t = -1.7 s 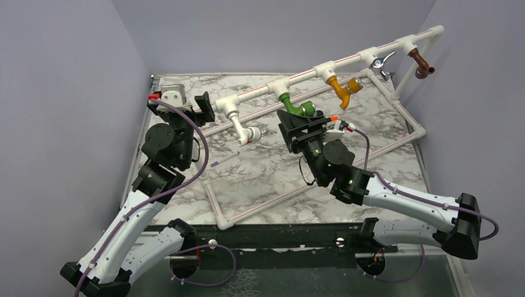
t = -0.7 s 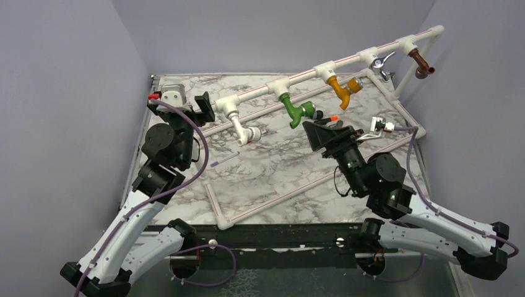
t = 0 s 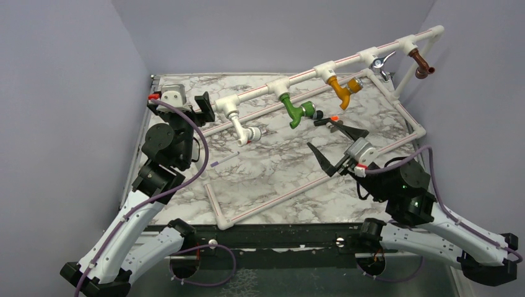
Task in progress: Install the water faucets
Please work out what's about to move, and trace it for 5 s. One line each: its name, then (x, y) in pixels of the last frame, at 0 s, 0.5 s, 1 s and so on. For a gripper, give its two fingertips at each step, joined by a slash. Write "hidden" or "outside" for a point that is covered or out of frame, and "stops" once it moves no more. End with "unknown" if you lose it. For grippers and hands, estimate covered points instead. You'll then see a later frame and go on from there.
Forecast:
robot's right gripper: (307, 141)/(327, 120) (299, 140)/(309, 120) (291, 125)/(297, 110) (292, 118)/(296, 107) (293, 111)/(295, 107) (291, 111)/(295, 107) (287, 111)/(293, 109) (287, 110)/(291, 111) (288, 109)/(289, 112) (288, 110)/(289, 113) (296, 104)/(296, 117)

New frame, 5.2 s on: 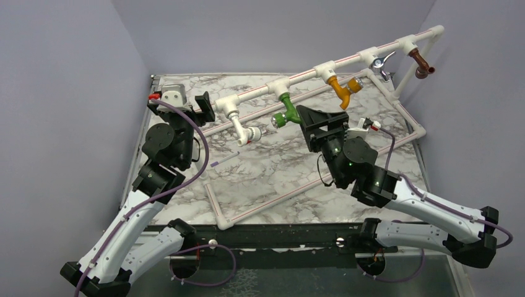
robot's right gripper: (299, 106)/(302, 121) (310, 111)/(326, 117) (306, 124)/(329, 108) (300, 135)/(312, 113) (292, 122)/(298, 107) (288, 114)/(290, 106) (288, 113)/(289, 109) (285, 114)/(290, 107) (284, 115)/(292, 106) (287, 125)/(300, 105) (295, 130)/(305, 106)

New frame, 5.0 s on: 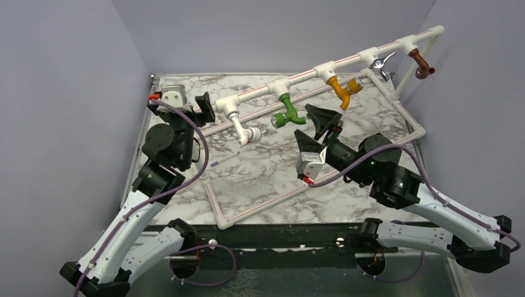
robot's right gripper: (295, 130)/(304, 106) (288, 126)/(292, 107) (281, 117)/(283, 103) (280, 113)/(281, 105) (278, 114)/(283, 105) (276, 116)/(285, 104) (275, 117)/(286, 104) (275, 118)/(287, 105) (274, 119)/(288, 104) (275, 120)/(288, 105) (271, 125)/(293, 103)

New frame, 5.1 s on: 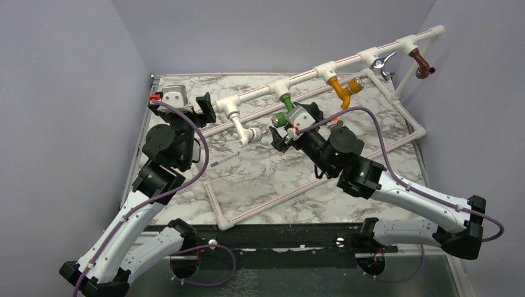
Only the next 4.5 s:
robot's left gripper: (180, 92)/(208, 92) (180, 92)/(208, 92) (179, 92)/(208, 92) (181, 90)/(210, 91) (193, 67)/(226, 73) (216, 65)/(245, 84) (215, 80)/(241, 103) (215, 92)/(240, 117) (201, 92)/(227, 123) unknown
robot's right gripper: (271, 125)/(294, 103) (291, 110)/(320, 86) (326, 120)/(357, 100) (332, 144)/(361, 131) (322, 155)/(350, 146) (333, 142)/(359, 139) (344, 138)/(368, 140) stops

